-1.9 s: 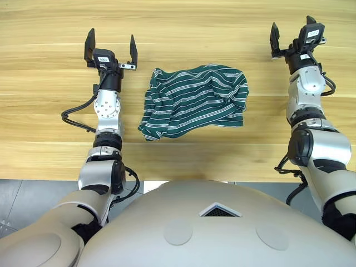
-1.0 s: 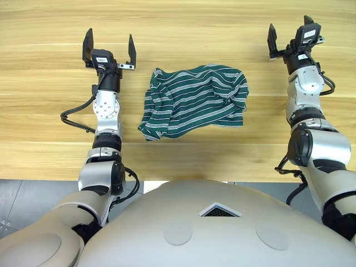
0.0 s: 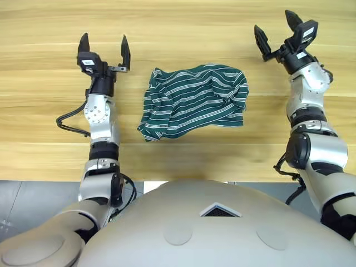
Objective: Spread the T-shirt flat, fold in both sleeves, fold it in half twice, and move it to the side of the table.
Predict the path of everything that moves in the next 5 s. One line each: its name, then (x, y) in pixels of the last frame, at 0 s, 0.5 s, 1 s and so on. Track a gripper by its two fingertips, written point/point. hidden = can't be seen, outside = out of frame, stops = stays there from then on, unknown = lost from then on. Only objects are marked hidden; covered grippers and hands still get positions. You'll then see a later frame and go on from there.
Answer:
green striped T-shirt: (192, 100) (192, 100) (192, 100) (192, 100) (192, 100) (192, 44) (195, 25) hidden hidden (187, 28) (188, 67)
left gripper: (86, 33)/(125, 35) (113, 61)/(150, 63) (132, 78)/(163, 79) (145, 80)/(152, 78) (149, 83)/(152, 85) outside outside outside outside (139, 24)/(139, 28) (140, 83)/(139, 86)
right gripper: (255, 25)/(285, 10) (244, 62)/(268, 48) (234, 82)/(253, 71) (230, 83)/(241, 75) (232, 80)/(235, 77) outside outside outside outside outside outside

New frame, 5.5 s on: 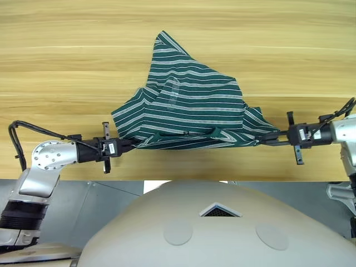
green striped T-shirt: (189, 106) (203, 29) (197, 8) (189, 10) (181, 11) (188, 6) (170, 4) (151, 2) (176, 6) (194, 8) (201, 21)
left gripper: (140, 141)/(140, 145) outside outside outside (162, 2)/(162, 5) outside outside outside outside outside outside
right gripper: (257, 142)/(256, 138) outside outside outside (221, 2)/(223, 0) outside outside outside outside outside outside

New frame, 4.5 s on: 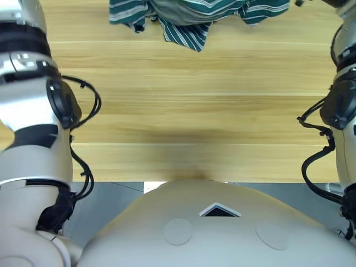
green striped T-shirt: (194, 8) (201, 21) (203, 20) (194, 15) (183, 10) (183, 30) (189, 67) (193, 93) (192, 94) stops
left gripper: outside outside outside outside outside outside outside (151, 127)/(152, 131) (153, 130)/(154, 134) (155, 131)/(156, 135) (157, 133)/(158, 137)
right gripper: outside outside outside outside outside outside outside (243, 131)/(244, 126) (241, 128)/(244, 118) (243, 125)/(246, 110) (241, 124)/(243, 107)

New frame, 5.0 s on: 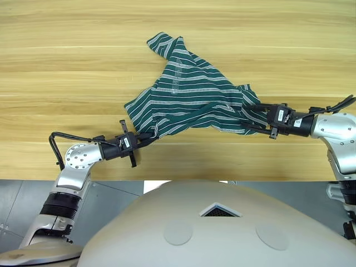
green striped T-shirt: (192, 96) (191, 97) (200, 38) (182, 12) (198, 3) (190, 14) (192, 57) (194, 100) (193, 101) (193, 101) (200, 100)
left gripper: (157, 133)/(158, 137) (157, 135)/(159, 139) outside outside outside outside outside (148, 154)/(150, 169) (95, 26)/(118, 58) (187, 48)/(197, 71) (186, 56)/(200, 75)
right gripper: (241, 124)/(243, 107) (245, 121)/(246, 117) outside outside outside outside outside (268, 142)/(269, 130) (244, 66)/(251, 46) (210, 31)/(217, 22) (219, 20)/(225, 14)

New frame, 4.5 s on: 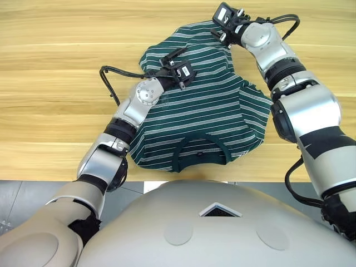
green striped T-shirt: (193, 101) (200, 100) (207, 99) (212, 98) (212, 101) stops
left gripper: (187, 48)/(197, 71) (186, 56)/(200, 75) (186, 64)/(203, 79) (182, 64)/(201, 76) (176, 81)/(197, 92) (181, 89)/(199, 102) (200, 88)/(217, 109) (179, 91)/(196, 108) (147, 44)/(171, 50) (137, 9)/(162, 10) (146, 31)/(159, 35)
right gripper: (210, 31)/(217, 22) (219, 20)/(225, 14) (228, 10)/(234, 6) (221, 1)/(227, 0) (189, 31)/(193, 19) (183, 51)/(186, 31) (180, 18)/(186, 11) (203, 15)/(212, 6) (223, 65)/(229, 48) (227, 106)/(230, 86) (224, 116)/(227, 96)

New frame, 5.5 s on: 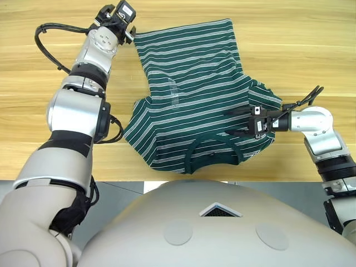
green striped T-shirt: (197, 101) (196, 100) (196, 100) (190, 88) (189, 85) (190, 87) (189, 88) (190, 87) (194, 83) (200, 75) (206, 67)
left gripper: (123, 23)/(135, 28) (96, 40)/(118, 47) (85, 93)/(112, 98) (94, 111)/(118, 112) (98, 101)/(119, 103) (103, 95)/(118, 97) (109, 95)/(116, 96) (120, 94)/(124, 95) (138, 90)/(143, 93) (148, 90)/(156, 96) (158, 90)/(169, 99)
right gripper: (225, 132)/(224, 114) (198, 96)/(200, 76) (169, 87)/(171, 69) (160, 68)/(164, 52) (193, 67)/(199, 49) (200, 72)/(207, 54) (199, 73)/(206, 55) (200, 70)/(207, 51) (203, 61)/(210, 41) (203, 51)/(210, 28) (204, 40)/(210, 15)

